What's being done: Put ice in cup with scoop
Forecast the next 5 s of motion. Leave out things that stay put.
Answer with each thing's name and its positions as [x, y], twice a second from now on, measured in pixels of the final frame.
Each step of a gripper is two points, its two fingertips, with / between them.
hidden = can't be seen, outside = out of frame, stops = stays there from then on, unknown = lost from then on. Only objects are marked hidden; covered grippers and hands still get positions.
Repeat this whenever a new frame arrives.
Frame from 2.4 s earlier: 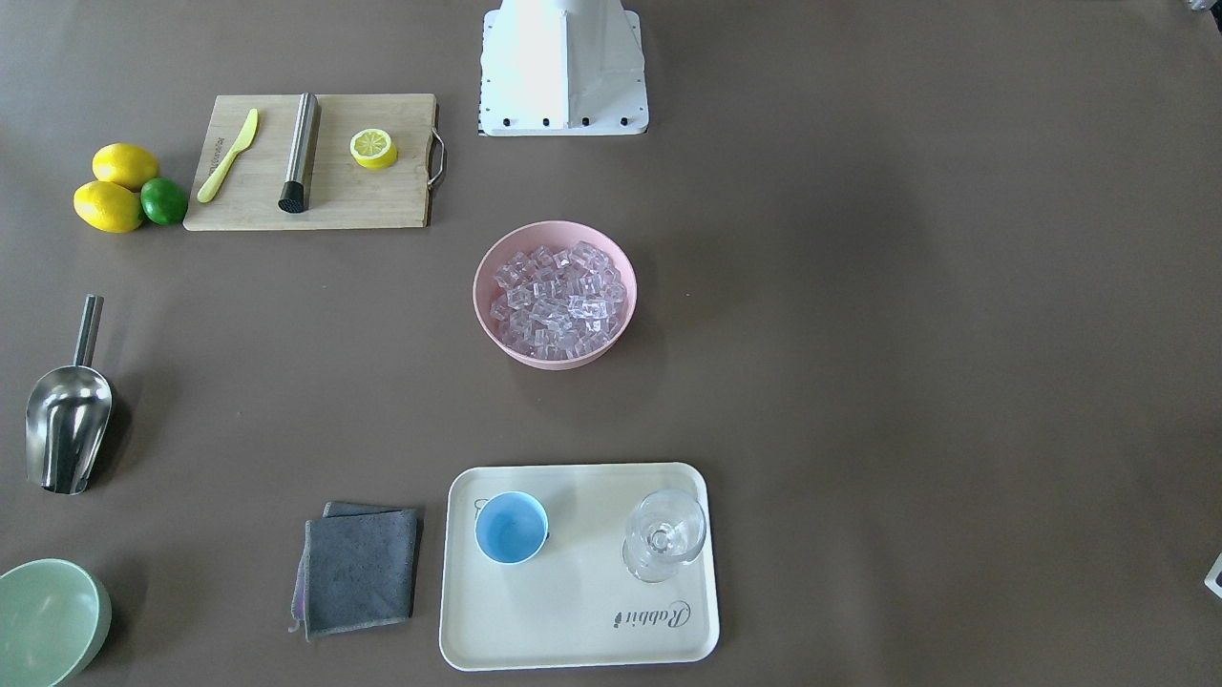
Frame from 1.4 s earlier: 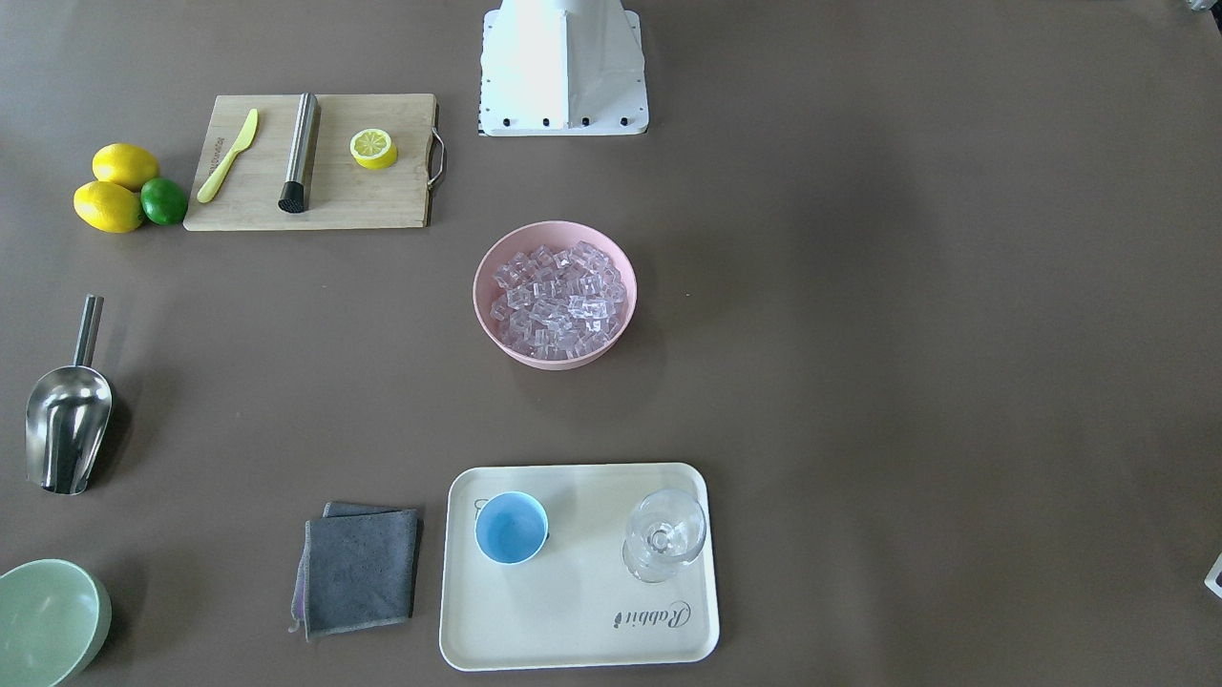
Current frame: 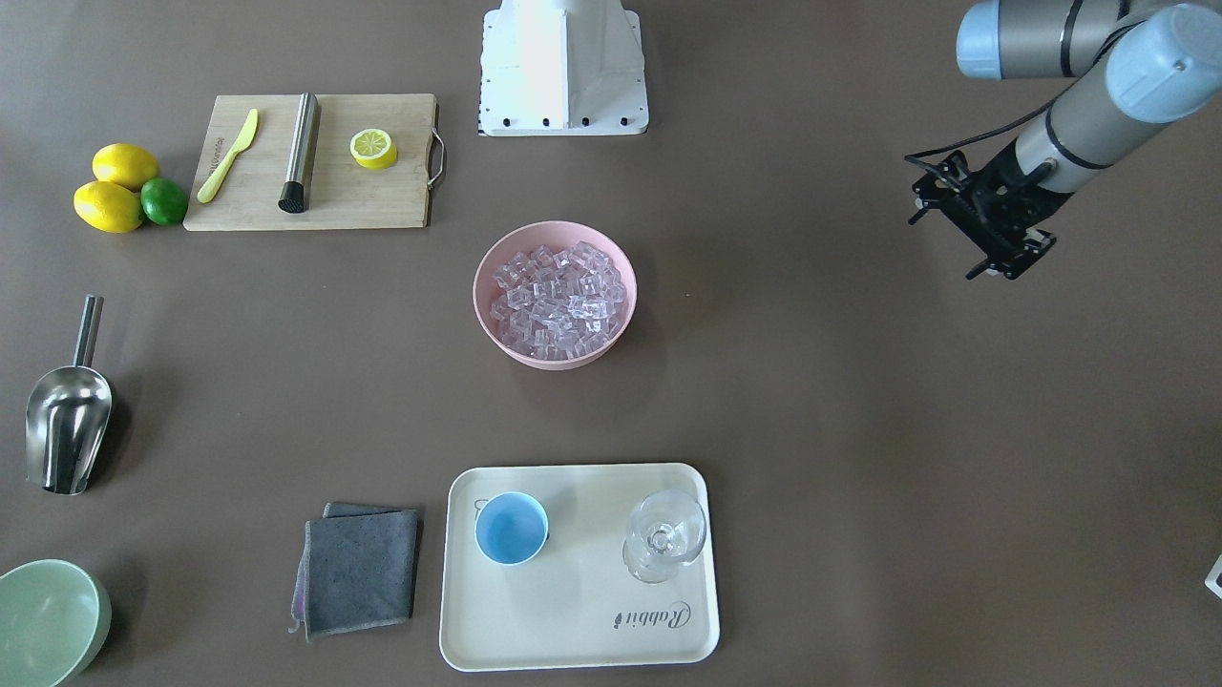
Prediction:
metal scoop: [71, 408] [71, 408] [71, 408] [71, 408] [71, 408] [69, 407] [58, 393] [46, 380] [39, 365] [63, 343] [158, 309]
robot's left gripper: [875, 283]/[838, 226] [759, 287]/[744, 228] [679, 279]/[669, 224] [642, 295]/[636, 241] [644, 322]/[636, 268] [656, 345]/[645, 291] [652, 367]/[641, 308] [644, 361]/[633, 302] [646, 352]/[636, 294] stops
robot's right gripper: outside [56, 319]/outside [99, 329]/[27, 325] [118, 333]/[53, 331] [123, 334]/[72, 332] [119, 332]/[85, 331] [108, 324]/[92, 323] [105, 295]/[88, 297] [40, 274]/[20, 278] [38, 259]/[17, 266] [70, 232]/[50, 242]

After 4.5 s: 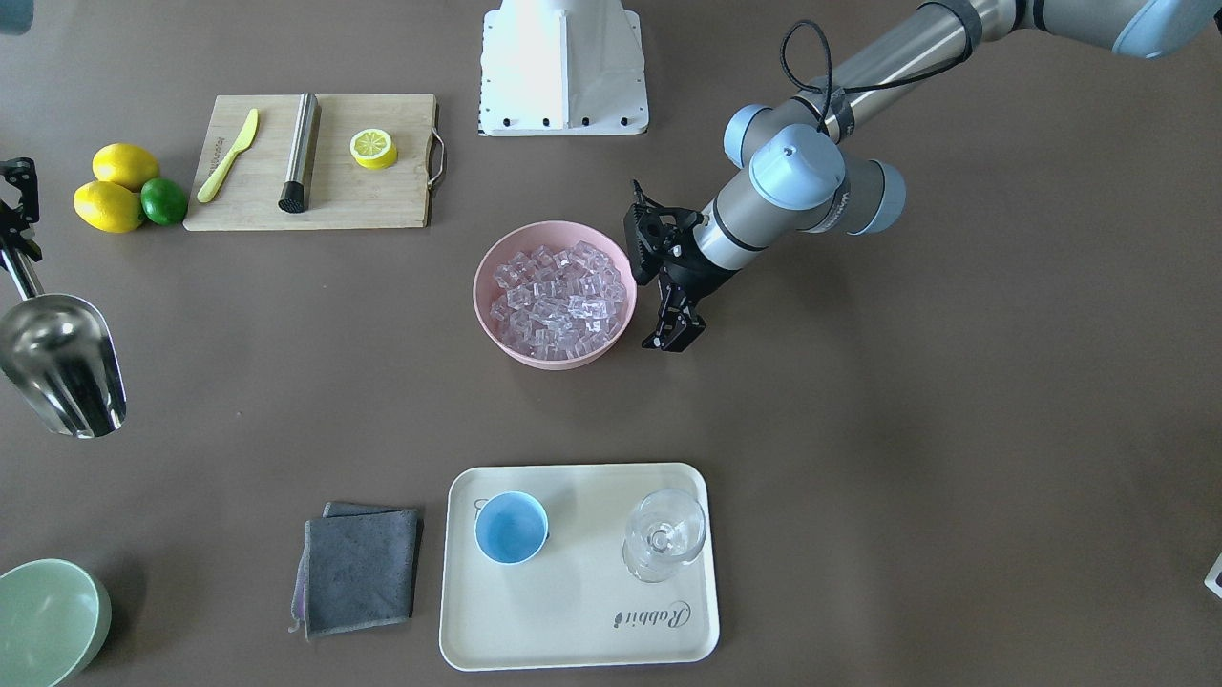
metal scoop: [55, 345] [150, 312] [232, 282] [308, 256] [388, 251] [438, 248] [454, 252] [470, 256] [477, 259] [481, 261] [488, 264]
robot's right gripper: [37, 261]/[17, 269] [63, 235]/[42, 245] [178, 195]/[162, 208] [236, 172]/[225, 186] [298, 179]/[290, 194] [358, 187]/[353, 202] [377, 188]/[374, 203] [389, 198]/[386, 212] [404, 205]/[402, 219] [416, 217]/[414, 231] [418, 226]/[416, 239]

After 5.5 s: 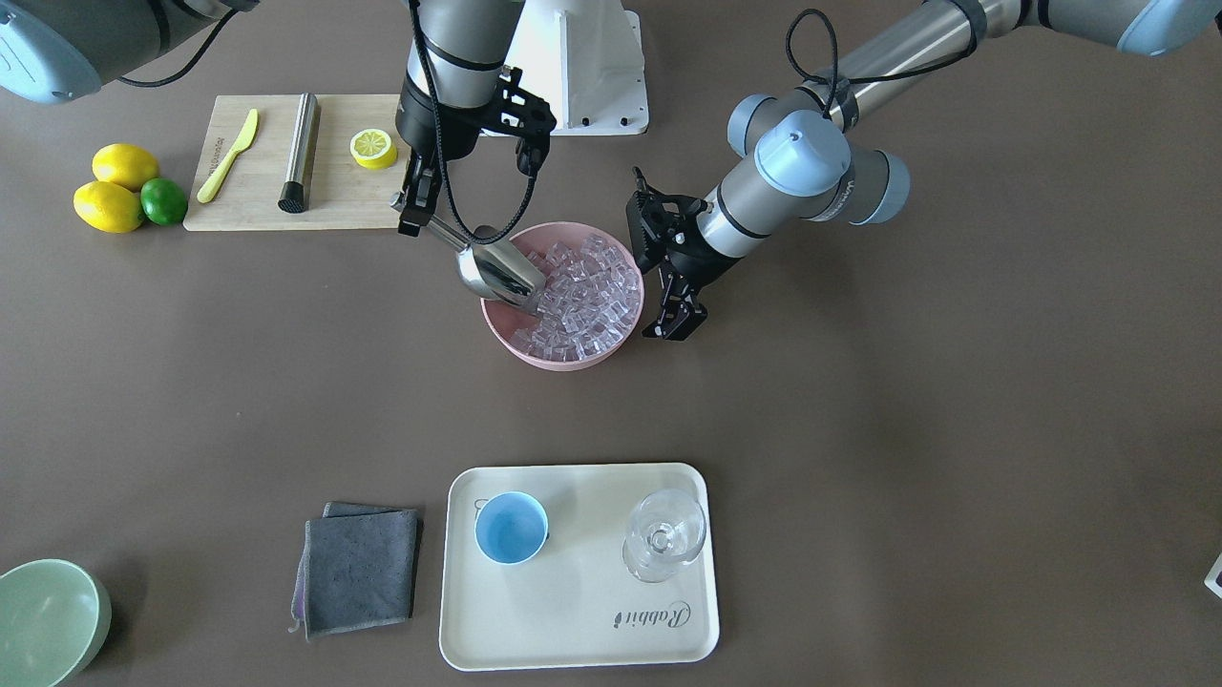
metal scoop: [495, 267] [500, 270] [505, 272] [510, 275] [513, 280] [516, 285] [519, 290] [521, 295] [524, 298] [530, 287] [502, 311]
clear ice cube: [622, 313] [624, 313] [625, 313] [627, 313] [636, 327] [645, 340] [653, 353] stops
clear ice cube: [605, 334] [607, 334] [608, 334] [609, 334] [623, 351] [636, 368] [648, 385] [636, 406] [626, 424] stops
clear ice cube: [601, 311] [603, 311] [605, 311] [607, 311] [612, 318] [618, 325] [623, 332] [627, 332] [638, 338] [690, 376] [714, 393]
small cluster of clear ice cubes: [552, 302] [556, 302] [561, 302] [565, 302] [569, 308] [573, 315] [576, 321] [571, 324] [568, 325] [574, 315] [543, 345]
robot's right gripper: [413, 226]/[410, 239] [418, 240]/[415, 252] [423, 239]/[420, 251] [426, 245]/[421, 257] [428, 253]/[422, 265] [437, 251]/[430, 262] [432, 257]/[424, 269] [436, 266]/[428, 277] [448, 258]/[439, 269] [452, 247]/[442, 259] [431, 252]/[420, 264]

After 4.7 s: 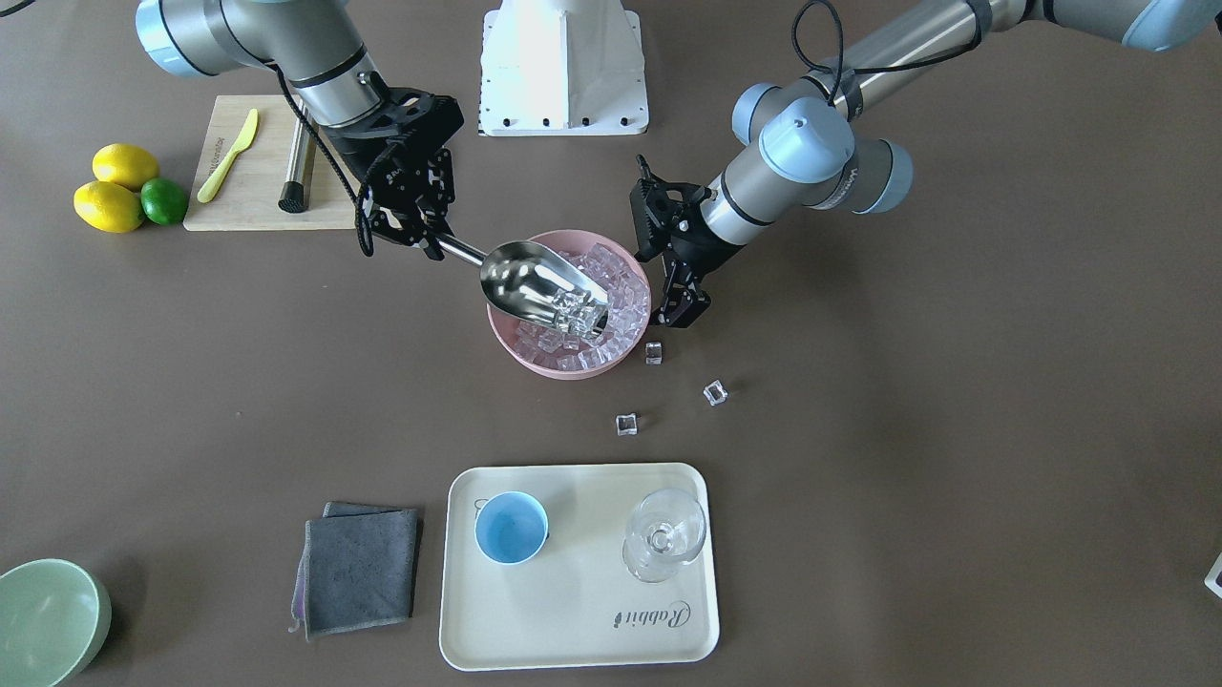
metal scoop: [533, 282] [475, 336] [423, 386] [416, 407] [414, 427] [428, 443] [440, 457] [422, 436] [226, 416] [156, 403] [102, 391]
small cluster of clear ice cubes: [577, 311] [514, 375] [457, 434] [447, 456] [447, 479] [481, 504] [514, 529] stops
robot's left gripper: [647, 326]/[635, 267] [648, 323]/[635, 264] [657, 315]/[645, 256] [696, 288]/[681, 229] [779, 274]/[751, 213] [848, 288]/[809, 230] [886, 299]/[842, 244] [1031, 305]/[968, 255] outside/[1169, 264] outside outside
robot's right gripper: [448, 245]/[438, 256] [408, 269]/[395, 280] [366, 317]/[350, 326] [365, 332]/[348, 342] [365, 351]/[348, 362] [376, 377]/[359, 389] [373, 363]/[356, 375] [320, 329]/[302, 341] [217, 304]/[196, 310] [148, 299]/[129, 299] [96, 287]/[80, 286]

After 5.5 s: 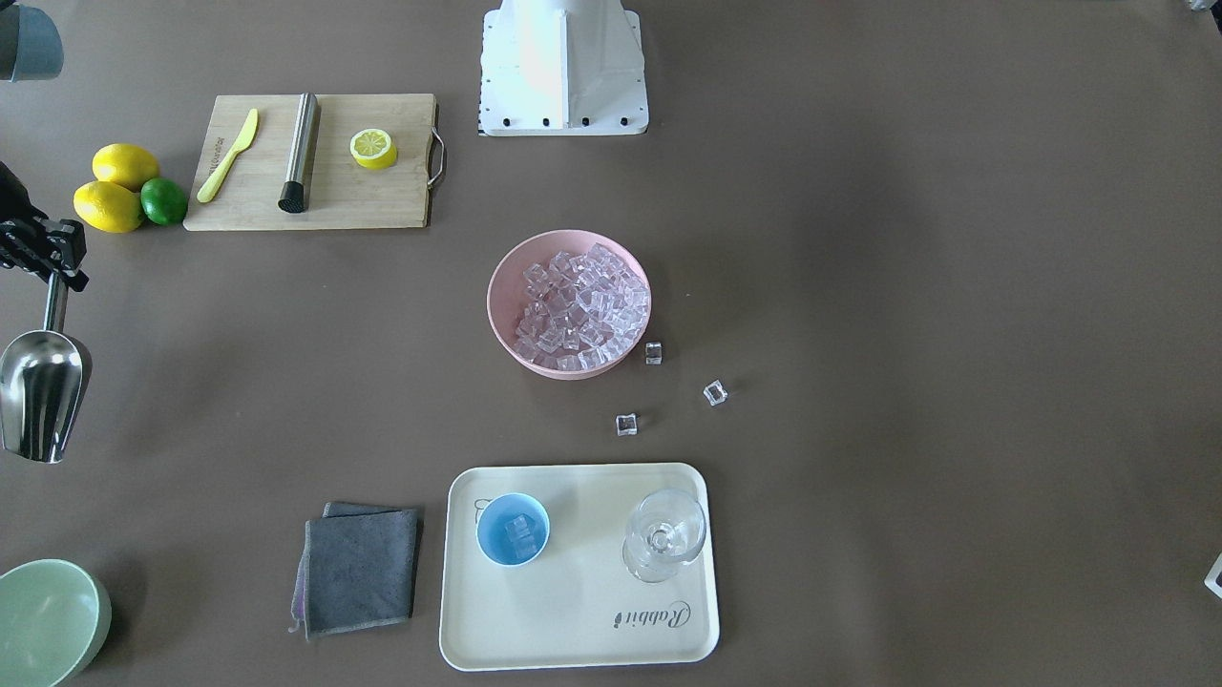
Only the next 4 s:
robot's right gripper: [84, 287]/[67, 287] [76, 286]/[61, 285] [76, 289]/[61, 288] [85, 291]/[55, 291] [92, 269]/[23, 273] outside outside outside outside

